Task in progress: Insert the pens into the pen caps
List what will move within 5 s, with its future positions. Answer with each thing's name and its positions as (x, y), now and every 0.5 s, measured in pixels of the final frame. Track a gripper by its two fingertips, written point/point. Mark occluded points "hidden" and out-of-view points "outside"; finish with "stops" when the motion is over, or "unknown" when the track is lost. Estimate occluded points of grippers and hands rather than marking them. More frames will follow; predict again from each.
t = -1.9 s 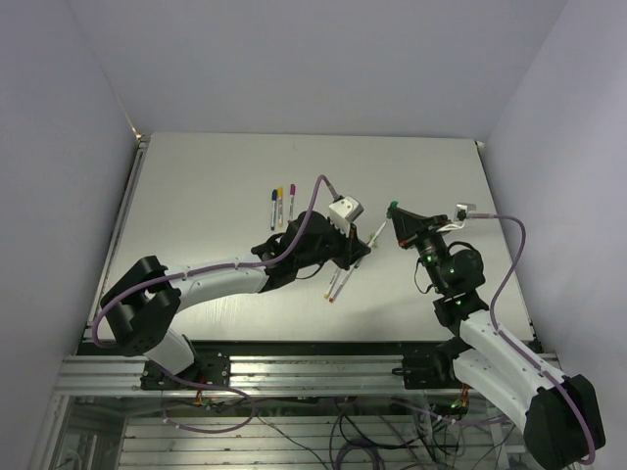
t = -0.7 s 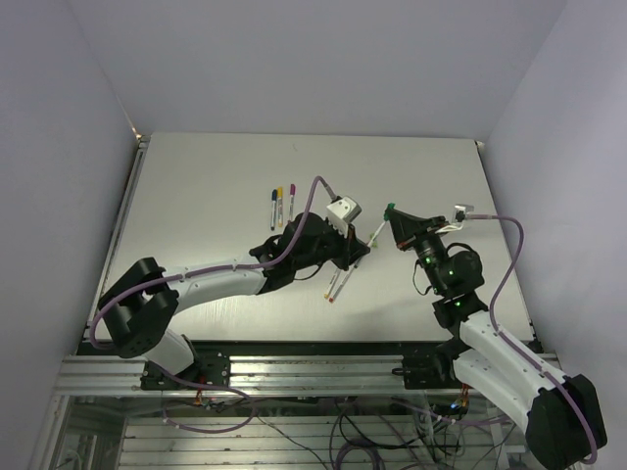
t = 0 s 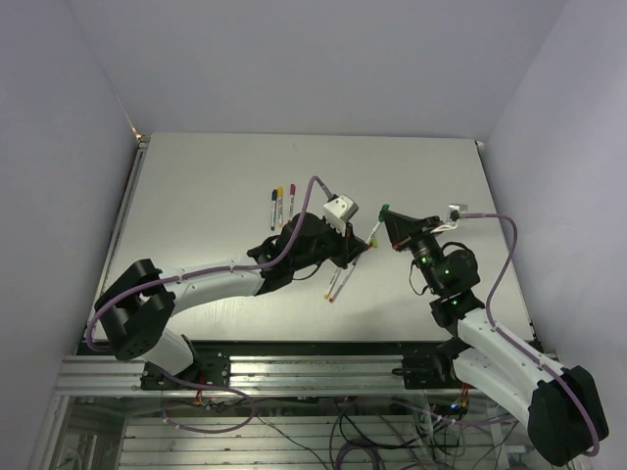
white pen with dark green tip: (367, 241) (363, 239) (362, 237) (357, 234) (354, 230) (351, 228) hidden hidden hidden hidden hidden
dark green pen cap: (383, 211) (374, 214) (371, 213) (365, 209) (362, 206) (359, 205) hidden hidden hidden hidden hidden
robot's left gripper: (367, 246)/(367, 246) (365, 242)/(365, 242) (362, 237)/(362, 237) (357, 232)/(357, 232) (354, 230)/(354, 230) (352, 229)/(352, 229) (323, 207)/(323, 207) (312, 209)/(312, 209) (303, 205)/(304, 205) (298, 206)/(307, 207) (297, 200)/(308, 202)
robot's right gripper: (384, 211)/(385, 211) (374, 213)/(375, 213) (371, 212)/(372, 212) (364, 209)/(365, 209) (361, 205)/(363, 205) (365, 201)/(375, 201) (390, 199)/(410, 205) (393, 210)/(410, 216) (390, 214)/(407, 219) stops

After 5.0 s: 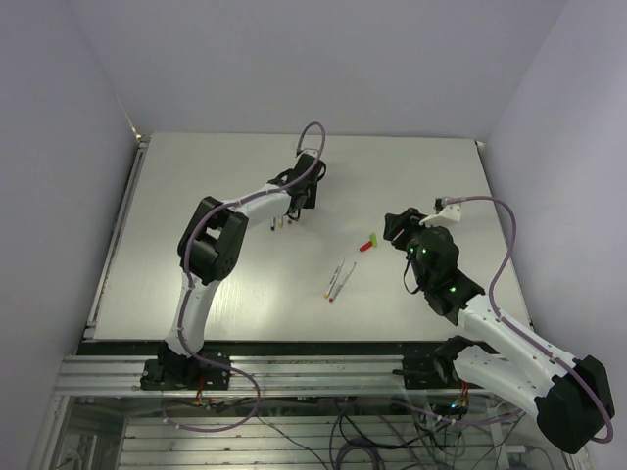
white pen with light green tip: (335, 278) (335, 278) (335, 278) (335, 278) (335, 278) (335, 278) hidden hidden hidden (327, 265) (333, 253)
robot's left gripper: (298, 200)/(309, 201) (297, 212)/(310, 214) (319, 260)/(330, 266) (328, 268)/(340, 276) (327, 270)/(339, 278) (327, 271)/(339, 278) (325, 274)/(336, 282) (326, 279)/(330, 282) (329, 279)/(329, 279) (326, 265)/(326, 265) (331, 259)/(331, 259)
robot's right gripper: (388, 214)/(403, 219) (397, 215)/(410, 220) (406, 227)/(416, 232) (407, 233)/(416, 239) (406, 236)/(415, 240) (406, 236)/(414, 240) (405, 236)/(412, 240) (405, 237)/(412, 241) (404, 238)/(411, 242) (395, 228)/(405, 232) (377, 235)/(388, 237)

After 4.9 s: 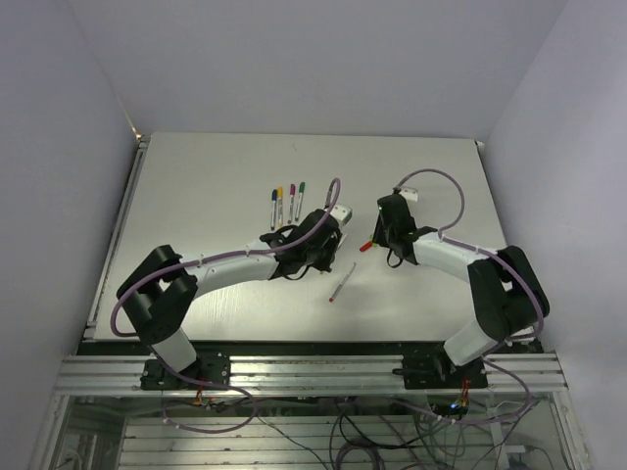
white pen with light green tip: (334, 254) (326, 252) (328, 252) (330, 251) (333, 250) (341, 246) (363, 252) (369, 248) stops
light green pen cap: (374, 240) (374, 240) (374, 240) hidden hidden hidden (394, 221) (390, 216) stops
robot's left gripper: (332, 258)/(332, 258) (325, 258)/(325, 258) (326, 257)/(326, 257) (328, 257)/(328, 257) (329, 256)/(329, 256) (339, 253)/(339, 253) (361, 259)/(361, 259) (367, 255)/(367, 255) stops
robot's right gripper: (379, 234)/(389, 236) (370, 231)/(381, 232) (370, 235)/(380, 236) (374, 237)/(379, 237) (376, 236)/(378, 236) (391, 209)/(393, 210) (397, 216)/(398, 216) (395, 207)/(396, 208) stops

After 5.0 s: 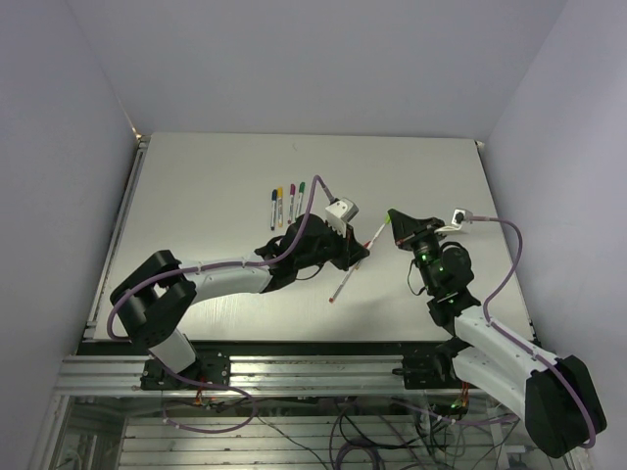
white pen with light green tip: (370, 245) (370, 245) (367, 248) (366, 249) (362, 244) (356, 244) (353, 232) (350, 218) hidden hidden hidden
light green pen cap: (388, 217) (385, 220) (378, 223) (372, 225) (367, 221) (360, 220) (357, 209) (354, 195) hidden hidden hidden
robot's left gripper: (369, 253)/(369, 253) (369, 253)/(369, 253) (367, 254)/(367, 254) (366, 252)/(366, 252) (362, 246)/(362, 246) (357, 243)/(357, 243) (353, 237)/(353, 237) (349, 222)/(349, 222) (321, 199)/(321, 199) (313, 206)/(313, 206) (306, 205)/(311, 206)
robot's right gripper: (393, 210)/(394, 211) (390, 212)/(391, 212) (382, 216)/(382, 216) (374, 219)/(375, 219) (369, 215)/(370, 215) (361, 215)/(363, 215) (359, 206)/(360, 206) (376, 178)/(394, 180) (384, 206)/(402, 210) (384, 210)/(400, 214) (380, 214)/(396, 218)

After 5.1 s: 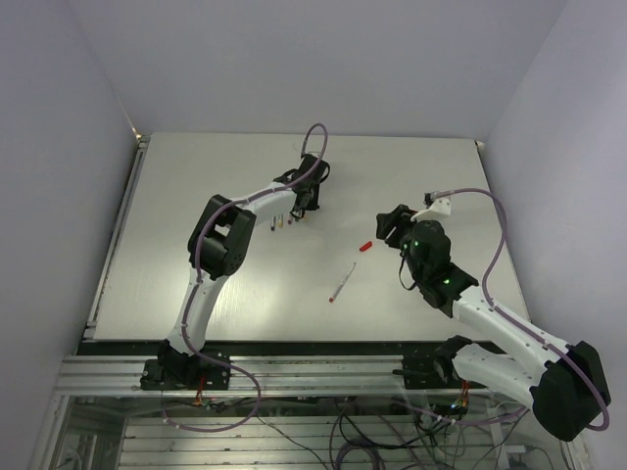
white pen with red tip: (343, 282) (343, 282) (343, 282) (343, 282) (343, 282) (342, 281) (341, 280) (334, 275) (312, 255) (300, 253) (301, 252)
robot's left gripper: (306, 205)/(311, 206) (304, 192)/(314, 193) (300, 214)/(319, 219) (328, 254)/(348, 268) (332, 271)/(348, 285) (335, 277)/(346, 287) (342, 280)/(344, 283) (334, 278)/(334, 278) (312, 254)/(312, 254) (300, 253)/(300, 253) (302, 251)/(302, 251)
robot's right gripper: (380, 214)/(396, 218) (379, 213)/(394, 217) (390, 215)/(408, 225) (395, 226)/(413, 237) (396, 231)/(414, 242) (396, 233)/(413, 243) (397, 232)/(413, 243) (398, 238)/(414, 249) (381, 237)/(395, 245) (366, 237)/(379, 244) (361, 238)/(375, 246)

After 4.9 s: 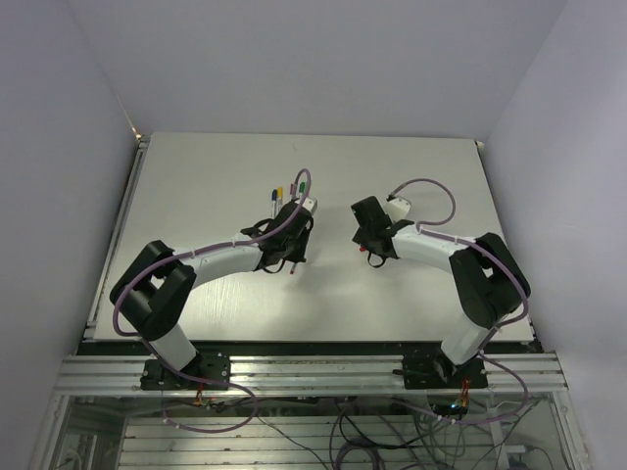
white pen with red tip: (301, 252) (303, 252) (303, 252) (305, 252) (330, 245) (358, 247) (360, 247) (362, 247) (361, 246) (359, 247) (356, 249)
red pen cap: (365, 246) (365, 246) (366, 247) (365, 252) (372, 230) (383, 217) (383, 215) (382, 215) (378, 217) (372, 221) (366, 224)
robot's left gripper: (302, 251)/(302, 251) (303, 251)/(303, 251) (303, 252)/(303, 252) (306, 252)/(306, 252) (334, 248)/(334, 248) (358, 249)/(358, 249) (362, 250)/(362, 250) (362, 250)/(362, 250) (362, 250)/(362, 250) (361, 249)/(361, 249) (356, 246)/(356, 246)
robot's right gripper: (362, 238)/(376, 246) (361, 240)/(374, 247) (367, 245)/(369, 246) (367, 247)/(368, 248) (374, 224)/(376, 224) (387, 213)/(389, 213) (386, 212)/(388, 212) (385, 211)/(387, 211) (381, 213)/(382, 213) (375, 217)/(376, 218) (365, 222)/(366, 222)

